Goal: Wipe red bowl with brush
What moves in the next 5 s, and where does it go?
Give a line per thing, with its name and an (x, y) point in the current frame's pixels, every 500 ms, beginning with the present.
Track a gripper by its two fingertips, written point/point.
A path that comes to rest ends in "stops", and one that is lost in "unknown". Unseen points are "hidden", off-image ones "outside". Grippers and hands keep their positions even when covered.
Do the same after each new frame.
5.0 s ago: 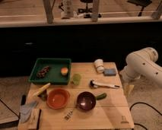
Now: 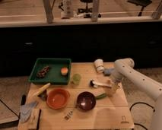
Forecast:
robot's right gripper: (111, 91)/(108, 78) (111, 92)/(108, 79) (111, 91)/(109, 81) (112, 85)/(112, 84) (114, 84)/(114, 83) (113, 83)/(113, 82) (111, 83)/(111, 82) (110, 83)/(110, 81) (110, 84)/(109, 80) (109, 82)/(108, 80) (109, 81)/(108, 79)

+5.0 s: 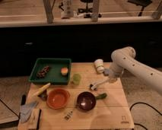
white dish brush with black bristles: (102, 83) (101, 83) (100, 83) (99, 82) (97, 82) (96, 82) (95, 82) (94, 82) (93, 82) (92, 82) (90, 82)
robot's right gripper: (109, 81)/(108, 79) (109, 81)/(109, 78) (109, 79)/(109, 78) (109, 79)/(109, 77) (106, 79)/(106, 78) (105, 79)/(104, 78) (104, 79)/(104, 77) (102, 79)/(102, 77) (101, 78)/(100, 77) (100, 79)/(100, 77) (98, 80)/(97, 78)

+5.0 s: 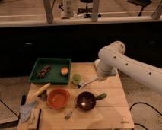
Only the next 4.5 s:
white dish brush with black bristles: (90, 82) (87, 83) (84, 84) (81, 84) (78, 85) (75, 86) (72, 87) (69, 88) (66, 89) (63, 89)
robot's right gripper: (98, 80)/(97, 78) (94, 81)/(93, 79) (89, 83)/(88, 81) (82, 86)/(81, 84) (77, 89)/(76, 87) (73, 91)/(72, 89) (71, 89)/(70, 88) (71, 88)/(70, 86) (70, 87)/(69, 86) (69, 87)/(69, 85)

